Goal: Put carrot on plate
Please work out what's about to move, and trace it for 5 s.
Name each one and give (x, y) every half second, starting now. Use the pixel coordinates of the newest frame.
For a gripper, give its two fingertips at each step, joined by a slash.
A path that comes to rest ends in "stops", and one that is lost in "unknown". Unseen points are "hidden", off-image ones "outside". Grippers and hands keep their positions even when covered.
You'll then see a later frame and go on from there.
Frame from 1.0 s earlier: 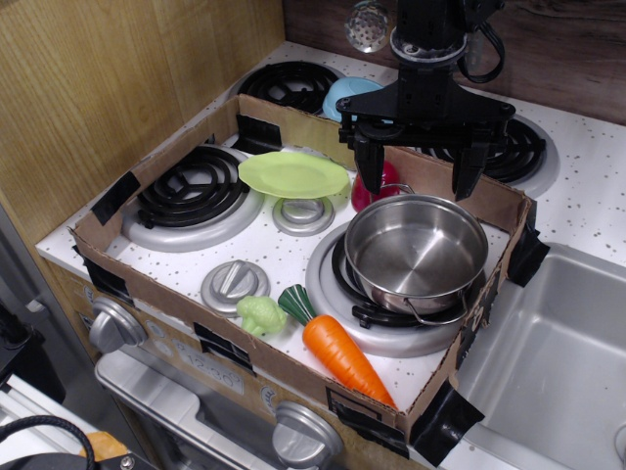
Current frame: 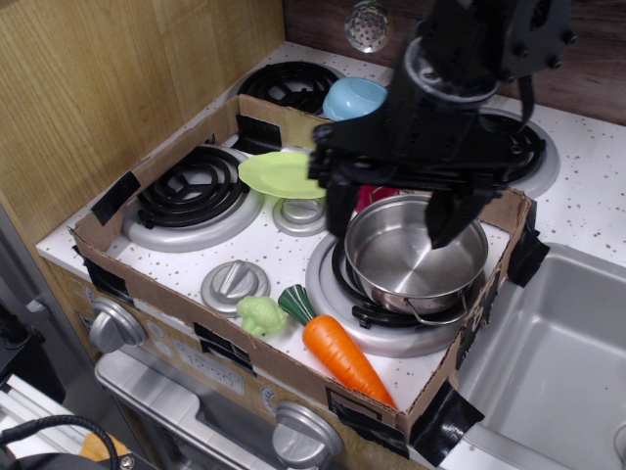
orange toy carrot: (338, 349) (338, 349) (338, 349) (338, 349) (338, 350) (336, 352) (335, 353) (330, 293) (330, 132) (267, 86) (281, 127)
black robot gripper: (336, 236)/(437, 248) (309, 339)/(409, 331) (304, 319)/(400, 326) (329, 348)/(424, 351) (319, 368)/(409, 367) (295, 381)/(381, 378) (297, 390)/(381, 383) (307, 335)/(364, 327) (293, 167)/(354, 170) (237, 121)/(286, 129) (256, 151)/(298, 157)

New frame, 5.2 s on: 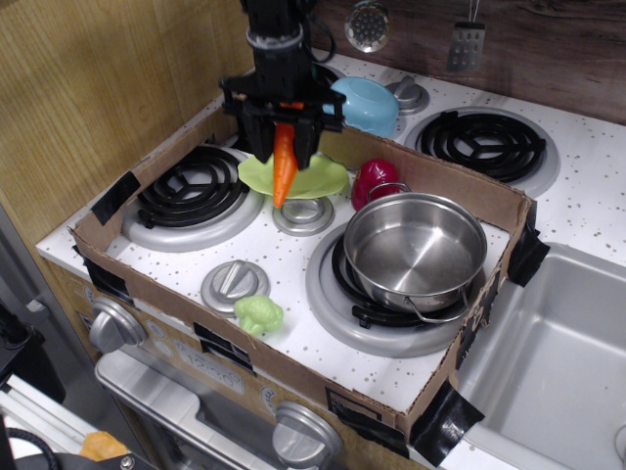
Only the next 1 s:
black robot gripper: (263, 163)/(302, 168) (272, 144)/(328, 159) (281, 126)/(354, 150)

